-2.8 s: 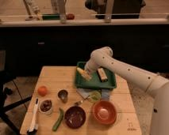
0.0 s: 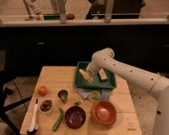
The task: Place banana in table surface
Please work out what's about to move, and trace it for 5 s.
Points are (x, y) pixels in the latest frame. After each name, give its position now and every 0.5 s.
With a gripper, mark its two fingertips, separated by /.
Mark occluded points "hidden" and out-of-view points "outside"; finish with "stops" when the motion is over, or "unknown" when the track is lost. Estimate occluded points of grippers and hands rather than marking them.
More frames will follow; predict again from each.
yellow banana: (85, 75) (83, 73) (81, 72) (77, 71) (73, 69) (71, 69) (71, 70) (70, 70) (69, 71) (69, 72) (68, 73)
robot's right gripper: (86, 76)/(86, 75) (84, 75)/(84, 74) (82, 74)/(82, 73) (79, 72)/(80, 71) (75, 70)/(75, 69) (67, 70)/(68, 69) (65, 71)/(66, 70) (69, 73)/(69, 73) (72, 75)/(73, 74) (73, 76)/(74, 75) (73, 76)/(74, 75)

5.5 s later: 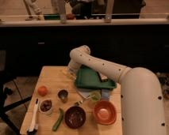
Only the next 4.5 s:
yellow banana: (68, 74) (62, 75) (57, 76) (57, 76) (60, 76) (60, 76) stops
robot's right gripper: (68, 76)/(69, 75) (63, 78)/(63, 77) (57, 78)/(58, 77) (58, 78)/(58, 77) (59, 81)/(63, 74) (58, 82)/(64, 72) (59, 81)/(65, 71) (61, 80)/(67, 69) (63, 79)/(68, 69) (64, 79)/(67, 68)

